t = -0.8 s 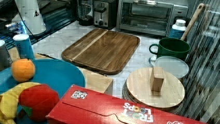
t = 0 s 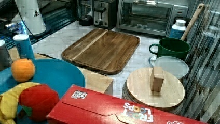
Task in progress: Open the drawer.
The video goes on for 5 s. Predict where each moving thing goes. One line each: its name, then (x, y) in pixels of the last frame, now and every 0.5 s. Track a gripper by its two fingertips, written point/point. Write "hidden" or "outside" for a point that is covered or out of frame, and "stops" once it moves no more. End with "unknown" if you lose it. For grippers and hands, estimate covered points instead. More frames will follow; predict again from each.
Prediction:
wooden drawer with black handle: (57, 87) (57, 87) (57, 87) (57, 87) (57, 87) (57, 87) (57, 87) (57, 87) (59, 85) (65, 78) (71, 72)
black robot gripper: outside outside (90, 17)/(104, 14) (76, 28)/(92, 24) (68, 37)/(85, 32) (71, 50)/(87, 44) (75, 66)/(89, 59) (69, 67)/(84, 61) (69, 66)/(85, 60) (78, 61)/(92, 55) (87, 56)/(100, 51)

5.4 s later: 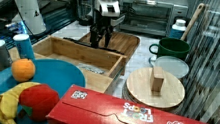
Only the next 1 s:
wooden drawer with black handle: (76, 66) (78, 64) (81, 62)
black robot gripper: (93, 52)/(106, 47) (96, 49)/(108, 45) (98, 47)/(111, 42)

